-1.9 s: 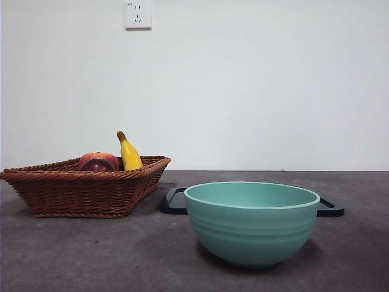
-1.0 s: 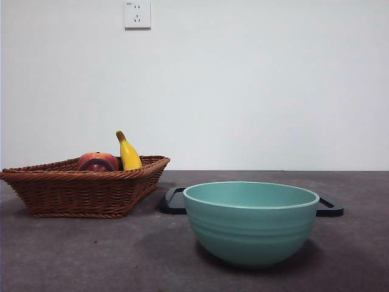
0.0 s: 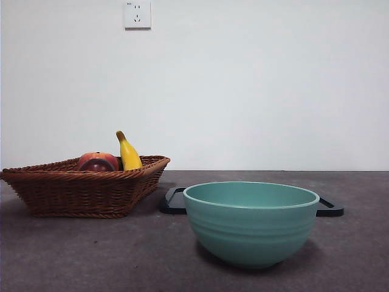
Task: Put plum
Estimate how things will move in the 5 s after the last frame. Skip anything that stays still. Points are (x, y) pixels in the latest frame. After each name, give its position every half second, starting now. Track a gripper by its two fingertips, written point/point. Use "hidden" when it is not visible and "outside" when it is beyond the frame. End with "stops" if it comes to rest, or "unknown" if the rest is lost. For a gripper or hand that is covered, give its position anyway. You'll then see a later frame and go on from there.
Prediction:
dark red plum: (97, 176) (97, 176) (97, 176) (97, 176) (97, 176) (97, 176) (98, 142) (152, 83) (235, 132) (248, 201) (249, 212)
left gripper: outside outside outside (67, 113)/(106, 104) (74, 150)/(112, 143) (80, 178)/(114, 175) (82, 143)/(115, 144) (132, 90)/(173, 80) (210, 137)/(263, 128) (226, 201)/(273, 206) (227, 209)/(281, 214)

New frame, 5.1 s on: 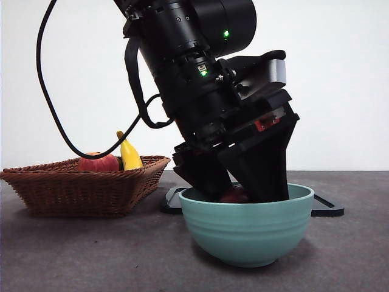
dark red plum: (249, 215) (252, 216) (252, 216) (252, 216) (252, 216) (252, 216) (251, 214) (235, 158) (237, 150) (239, 173) (237, 178)
teal bowl: (246, 221) (250, 223) (250, 223) (250, 223) (250, 223) (250, 223) (250, 221) (234, 164) (236, 154) (238, 178) (237, 183)
left gripper: (227, 210)/(284, 215) (237, 90)/(281, 67) (75, 2)/(103, 16) (54, 53)/(39, 3) (51, 61)/(28, 0) stops
right gripper: outside outside outside outside (338, 86)/(378, 127) (286, 169)/(323, 184) (284, 211)/(299, 213) (268, 154)/(279, 155) (263, 147)/(270, 148) (263, 174)/(269, 174) (262, 138)/(277, 141)

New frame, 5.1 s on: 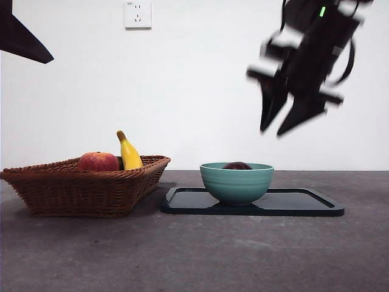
dark red plum: (237, 178) (237, 178) (237, 178) (237, 178) (237, 178) (237, 178) (237, 178) (237, 178) (237, 178) (230, 135) (218, 55)
left gripper: (52, 60)/(29, 0) (52, 60)/(29, 0) (52, 60)/(29, 0) (62, 56)/(44, 0) (117, 49)/(126, 11) (194, 86)/(227, 66) (218, 144)/(249, 140) (222, 166)/(252, 168) (225, 176)/(252, 177) (218, 132)/(243, 132) (204, 50)/(232, 49)
right gripper: (262, 132)/(278, 135) (310, 10)/(328, 22) (361, 14)/(377, 35) (373, 21)/(386, 42) (373, 21)/(386, 42) (374, 21)/(387, 43) (378, 24)/(388, 45) stops

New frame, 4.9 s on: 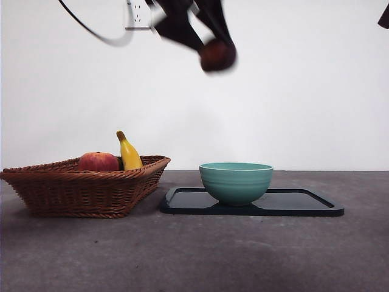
dark red plum: (218, 55) hidden (88, 66) (86, 142) (89, 176) stops
left gripper: (204, 50)/(232, 49) outside (70, 58)/(103, 57) (73, 134)/(102, 136) (75, 171)/(104, 172) (73, 164)/(106, 162) (67, 86)/(100, 73) (51, 45)/(76, 5) (35, 50)/(43, 0) stops
right gripper: (380, 25)/(388, 46) (377, 23)/(388, 44) (377, 23)/(388, 44) (377, 23)/(388, 44) (376, 23)/(388, 44) (375, 22)/(388, 43) (372, 20)/(385, 42) (371, 20)/(385, 41) (371, 20)/(385, 41) (311, 38)/(341, 57) (268, 111)/(294, 121)

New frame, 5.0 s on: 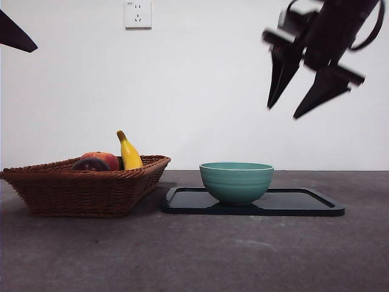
teal bowl: (236, 183) (236, 183) (237, 174) (242, 125) (256, 63) (244, 147) (248, 198) (249, 222) stops
right gripper: (269, 108)/(295, 118) (257, 162)/(279, 169) (264, 167)/(270, 167) (271, 117)/(277, 117) (290, 51)/(300, 54) (277, 128)/(290, 129) (280, 178)/(289, 178) (276, 183)/(294, 186) (285, 96)/(310, 109) (321, 12)/(335, 41) (331, 0)/(342, 33)

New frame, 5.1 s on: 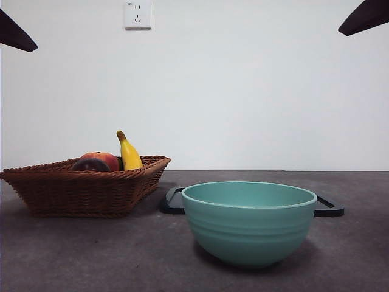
left gripper: (35, 50)/(43, 0) (43, 27)/(49, 16) (43, 26)/(48, 18) (43, 26)/(48, 18) outside outside outside outside outside outside outside
right gripper: (331, 0)/(342, 33) (329, 8)/(335, 18) (329, 9)/(334, 17) stops

